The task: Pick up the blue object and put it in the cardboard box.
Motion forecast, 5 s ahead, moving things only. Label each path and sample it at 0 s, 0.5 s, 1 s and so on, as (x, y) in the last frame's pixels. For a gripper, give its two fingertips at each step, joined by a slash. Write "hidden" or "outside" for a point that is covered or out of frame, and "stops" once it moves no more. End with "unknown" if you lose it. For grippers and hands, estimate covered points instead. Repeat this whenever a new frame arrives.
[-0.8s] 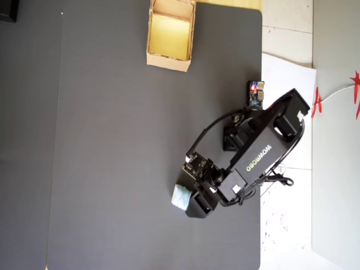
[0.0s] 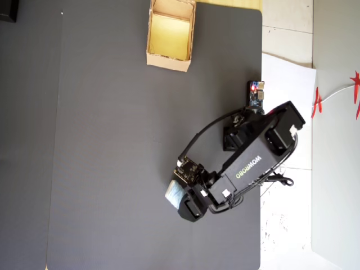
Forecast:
light blue spool: (181, 200) (176, 169) (172, 134) (171, 85) (165, 45) (173, 31) (177, 25) stops
gripper: (179, 211)/(188, 197) (172, 180)/(181, 173) (166, 144)/(174, 143) (161, 87)/(169, 93) (154, 42)/(161, 56) (159, 27)/(163, 51) (153, 47)/(159, 71) (144, 96)/(154, 111) (157, 141)/(164, 143) (171, 151)/(176, 150) (174, 148)/(180, 147)

